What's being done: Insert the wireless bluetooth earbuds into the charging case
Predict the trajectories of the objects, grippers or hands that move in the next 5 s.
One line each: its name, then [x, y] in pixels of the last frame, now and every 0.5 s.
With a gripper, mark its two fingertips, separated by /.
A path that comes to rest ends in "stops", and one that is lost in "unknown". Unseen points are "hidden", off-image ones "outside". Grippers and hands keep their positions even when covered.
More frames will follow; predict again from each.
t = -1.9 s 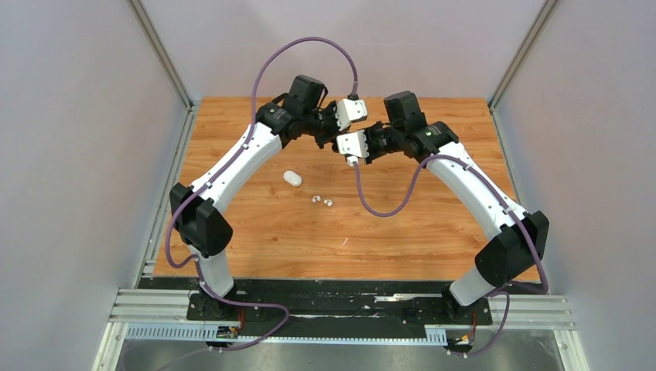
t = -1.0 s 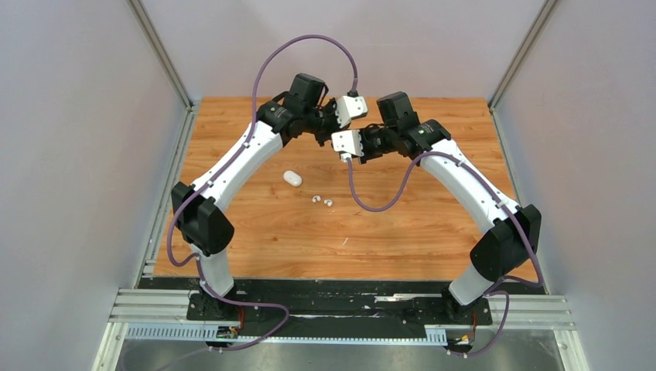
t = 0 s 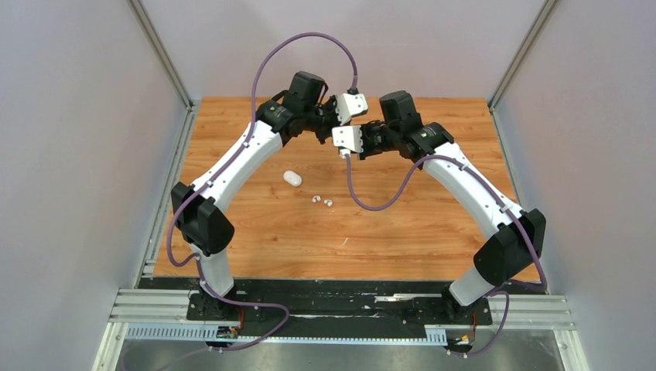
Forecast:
robot's left gripper: [344, 131]/[344, 131] [346, 135]/[346, 135] [346, 134]/[346, 134] [343, 131]/[343, 131] [342, 128]/[342, 128] [339, 127]/[339, 127] [344, 138]/[344, 138] [345, 147]/[345, 147] stops
robot's right gripper: [351, 141]/[351, 140] [351, 133]/[351, 131] [353, 137]/[353, 129] [349, 132]/[350, 126] [347, 134]/[349, 125] [351, 122]/[351, 121] [376, 126]/[381, 116] [357, 148]/[361, 134] [349, 149]/[352, 136] [348, 144]/[348, 140] [368, 134]/[369, 131]

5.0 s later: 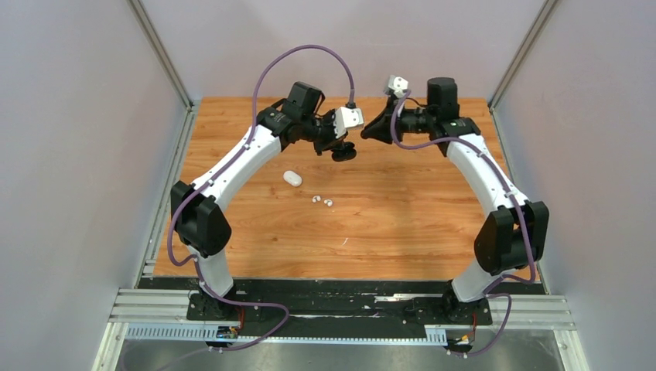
black charging case: [343, 154] [333, 151] [325, 149] [322, 145] [314, 139] stops
robot's left gripper: [343, 146]/[343, 146] [332, 143]/[332, 143] [325, 142]/[325, 142] [321, 138]/[321, 138] [311, 132]/[311, 132] stops
robot's right gripper: [363, 133]/[364, 130] [382, 207]/[382, 204] [382, 221]/[380, 216] [375, 207]/[376, 199] [370, 219]/[377, 210] [367, 219]/[373, 214] [369, 219]/[375, 214] [371, 219]/[377, 214] stops

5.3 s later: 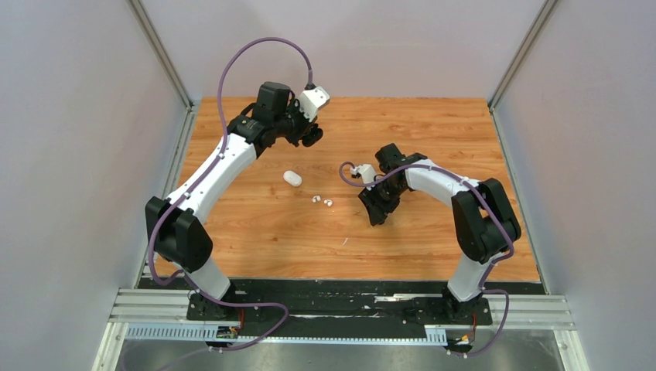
robot's right gripper: [372, 224]/[378, 217] [372, 224]/[378, 217] [374, 225]/[379, 217] [374, 225]/[380, 218] [374, 224]/[378, 217] [373, 227]/[377, 220] [376, 225]/[379, 218] [378, 225]/[380, 219] [393, 231]/[391, 216] [388, 231]/[385, 221] [388, 233]/[385, 226]

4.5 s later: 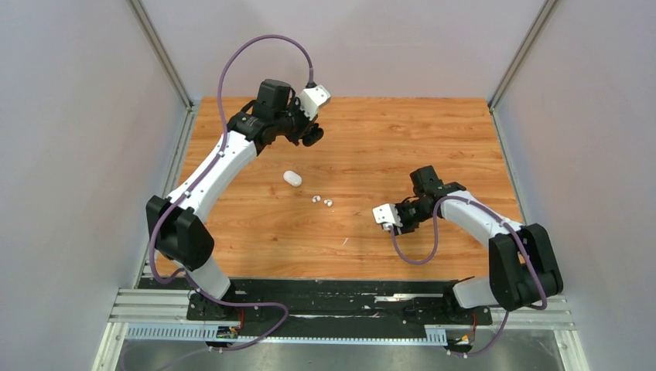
black charging case: [313, 136] [313, 136] [313, 136] [316, 139] [321, 143] [329, 148] [334, 157] [334, 161] stops
robot's left gripper: [309, 130]/[309, 130] [309, 129]/[309, 129] [309, 130]/[309, 130] [309, 131]/[309, 131] [312, 132]/[312, 132] [329, 141]/[329, 141] [336, 153]/[336, 153] stops
robot's right gripper: [388, 231]/[385, 222] [388, 233]/[385, 226] [387, 229]/[384, 222] [386, 224]/[385, 221] [381, 193]/[380, 192] [358, 145]/[358, 144] [341, 156]/[341, 155] [342, 157]/[342, 156] stops

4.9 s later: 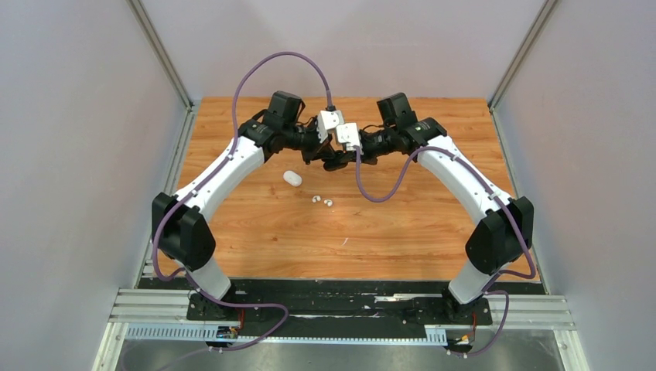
black charging case: [335, 163] [336, 162] [336, 161] [334, 159] [336, 157] [336, 151] [336, 145] stops
robot's left gripper: [335, 155]/[335, 155] [335, 153]/[335, 153] [335, 152]/[335, 152] [335, 151]/[335, 151] [336, 148]/[336, 148] [336, 147]/[336, 147] [334, 138]/[334, 138] [335, 133]/[335, 133] [338, 138]/[338, 138] stops
robot's right gripper: [339, 162]/[339, 161] [340, 160]/[340, 159] [343, 161]/[343, 160] [341, 162]/[340, 157] [341, 160]/[340, 152] [346, 155]/[348, 143] [350, 155]/[359, 149] [347, 154]/[349, 149] [345, 152]/[344, 147] stops

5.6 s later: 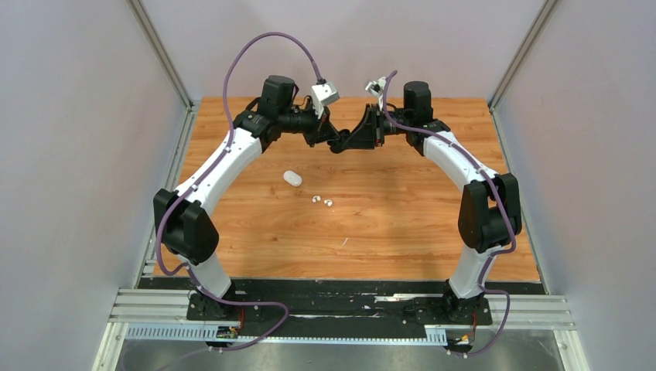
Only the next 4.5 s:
robot's left gripper: [339, 136]/[339, 136] [328, 108]/[339, 126] [339, 134]/[343, 151] [340, 134]/[343, 157] [334, 121]/[344, 145] [331, 112]/[336, 133] [339, 121]/[343, 145] [335, 118]/[341, 141] [332, 110]/[339, 133] [330, 114]/[338, 137]

